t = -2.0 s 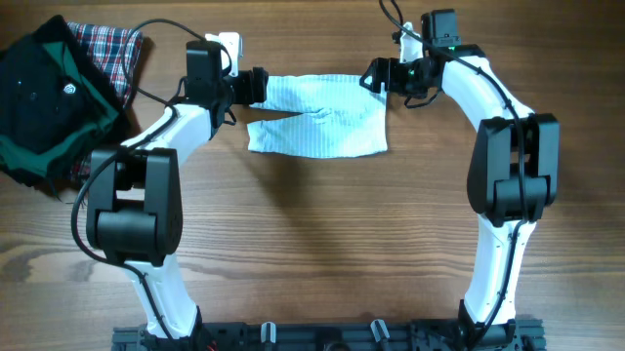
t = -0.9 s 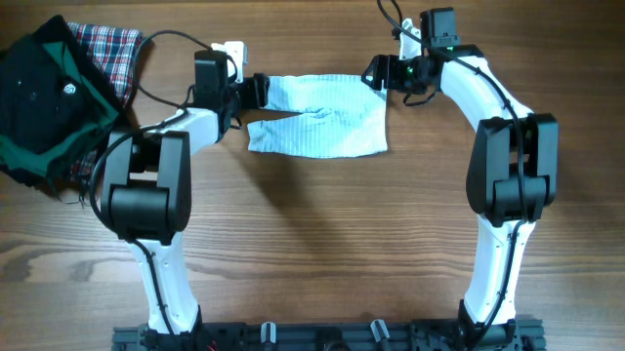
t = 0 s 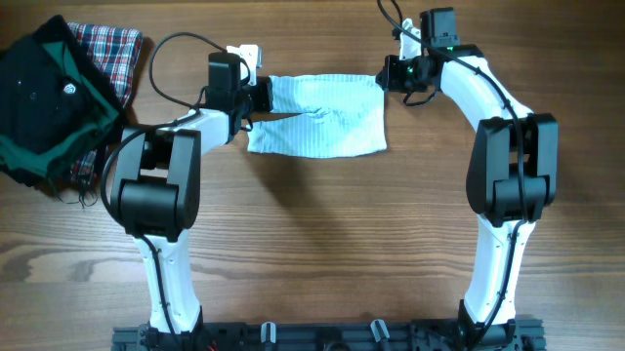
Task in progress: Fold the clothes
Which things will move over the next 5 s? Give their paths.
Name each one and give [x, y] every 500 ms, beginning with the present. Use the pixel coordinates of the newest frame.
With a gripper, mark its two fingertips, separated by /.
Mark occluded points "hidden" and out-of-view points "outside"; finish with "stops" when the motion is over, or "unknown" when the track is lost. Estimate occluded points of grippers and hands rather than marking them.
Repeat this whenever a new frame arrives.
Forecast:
robot's left gripper: [271, 84]/[271, 84] [270, 84]/[271, 84] [270, 84]/[270, 84] [270, 84]/[270, 84] [267, 81]/[267, 81] [267, 84]/[267, 84] [265, 76]/[265, 76] [247, 74]/[266, 75] [229, 76]/[261, 76] [212, 124]/[256, 120] [227, 147]/[266, 140]
robot's right gripper: [377, 80]/[379, 80] [376, 77]/[389, 79] [370, 80]/[382, 82] [373, 85]/[373, 85] [376, 92]/[377, 92] [378, 88]/[378, 88] [378, 87]/[378, 87] [386, 83]/[389, 83] [380, 87]/[412, 93] [381, 103]/[414, 109] [361, 143]/[386, 147]

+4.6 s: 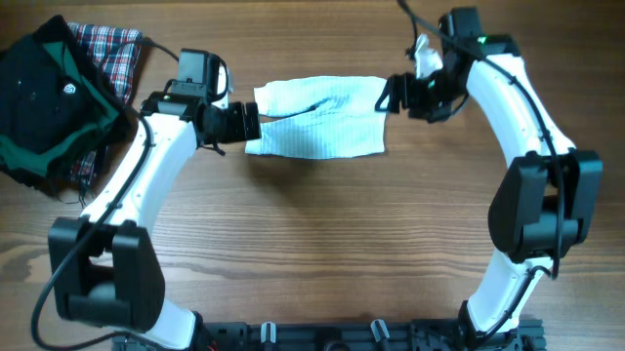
robot's left gripper: [216, 134]/[259, 129] [227, 149]/[264, 141] [236, 145]/[265, 139] [252, 145]/[269, 142] [270, 147]/[270, 147] [263, 158]/[277, 157] [251, 164]/[275, 160] [234, 147]/[268, 142] [223, 164]/[253, 157] [228, 158]/[257, 150] [243, 159]/[260, 155]
robot's right gripper: [375, 113]/[405, 119] [360, 141]/[385, 145] [359, 141]/[380, 145] [360, 143]/[377, 147] [369, 145]/[370, 145] [375, 144]/[375, 144] [375, 143]/[375, 143] [371, 141]/[383, 143] [374, 142]/[386, 143] [368, 141]/[380, 141] [359, 146]/[371, 145]

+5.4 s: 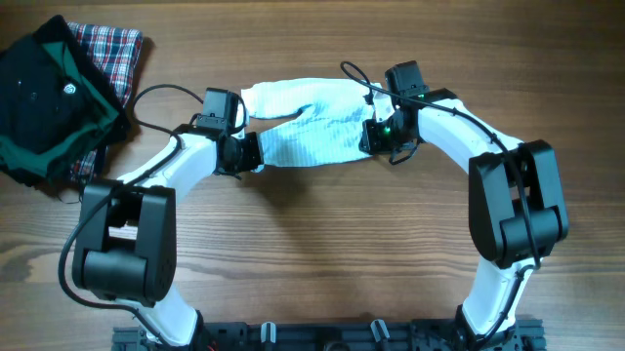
light blue striped baby pants: [316, 122] [316, 124] [318, 130] [319, 135] [316, 127] [316, 128] [316, 129] [314, 134] [323, 147] [332, 146] [335, 149]
robot's left gripper: [254, 160]/[258, 159] [256, 160]/[256, 160] [252, 163]/[252, 163] [249, 171]/[250, 171] [250, 122]/[250, 122] [251, 128]/[251, 128] [248, 148]/[248, 148] [246, 148]/[246, 148] [255, 146]/[255, 146] [263, 128]/[263, 128] [269, 115]/[269, 115]
robot's right gripper: [363, 147]/[368, 147] [366, 150]/[367, 150] [372, 152]/[373, 152] [378, 163]/[378, 163] [372, 138]/[373, 138] [376, 137]/[377, 137] [376, 154]/[376, 154] [380, 148]/[380, 148] [385, 154]/[385, 154] [395, 159]/[395, 159] [395, 163]/[395, 163]

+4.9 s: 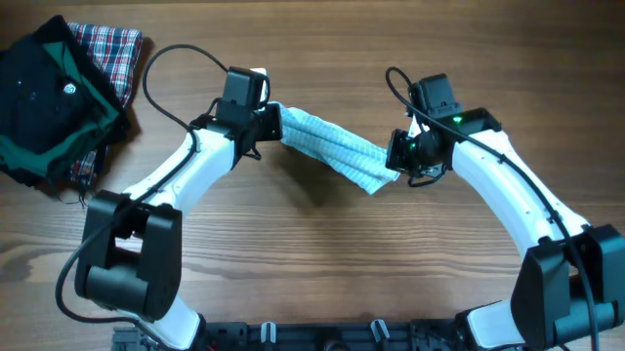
robot's left gripper: [268, 118]/[269, 118] [270, 114]/[271, 114] [253, 119]/[283, 119] [244, 107]/[282, 108] [274, 96]/[294, 97] [303, 110]/[303, 110] [302, 125]/[302, 125] [294, 131]/[294, 131] [291, 131]/[291, 131] [286, 130]/[286, 130] [256, 98]/[260, 97]
robot's right gripper: [396, 163]/[396, 163] [400, 153]/[400, 153] [389, 160]/[414, 168] [385, 156]/[416, 165] [379, 136]/[382, 137] [356, 140]/[356, 140] [350, 153]/[350, 153] [356, 167]/[356, 167] [374, 171]/[374, 171] [384, 168]/[384, 168] [384, 168]/[384, 168]

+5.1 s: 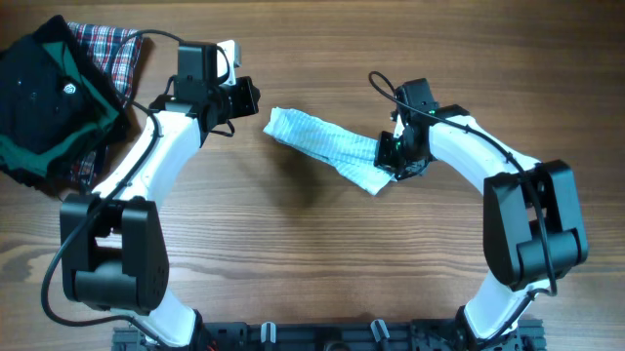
light blue striped baby pants: [337, 149] [338, 144] [345, 140] [346, 140] [345, 140] [342, 140] [339, 140] [338, 140] [346, 140] [364, 140] [369, 134]
robot's left gripper: [255, 94]/[259, 94] [254, 95]/[259, 94] [256, 102]/[260, 102] [290, 119]/[294, 120] [290, 125]/[292, 126] [290, 131]/[291, 131] [290, 137]/[290, 137] [290, 137]/[290, 137] [289, 137]/[289, 137] [283, 133]/[283, 133] [250, 104]/[250, 104]
robot's right gripper: [382, 165]/[382, 165] [392, 145]/[392, 145] [370, 121]/[393, 120] [376, 122]/[407, 134] [393, 132]/[418, 148] [389, 134]/[415, 151] [379, 136]/[392, 146] [381, 148]/[381, 148] [393, 149]/[393, 149] [424, 154]/[425, 154] [420, 126]/[421, 126]

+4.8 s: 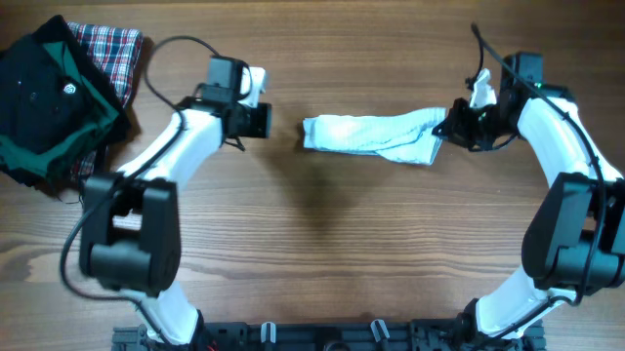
light blue striped baby pants: [377, 136] [356, 133] [326, 126] [335, 127] [343, 129] [351, 129] [355, 128] [360, 126] [362, 126] [362, 126] [352, 125]
robot's left gripper: [264, 119]/[264, 119] [247, 101]/[247, 101] [245, 99]/[245, 99] [241, 97]/[241, 97] [262, 98]/[262, 98] [277, 103]/[277, 103] [303, 117]/[303, 117] [296, 117]/[296, 117] [297, 120]/[297, 120] [308, 129]/[308, 129] [309, 130]/[309, 130]
robot's right gripper: [435, 131]/[436, 131] [376, 123]/[377, 123] [334, 110]/[334, 110] [333, 122]/[333, 122] [374, 121]/[374, 121] [408, 116]/[408, 116] [408, 116]/[408, 116] [408, 116]/[408, 116] [408, 115]/[408, 115] [408, 115]/[408, 115] [398, 114]/[398, 114]

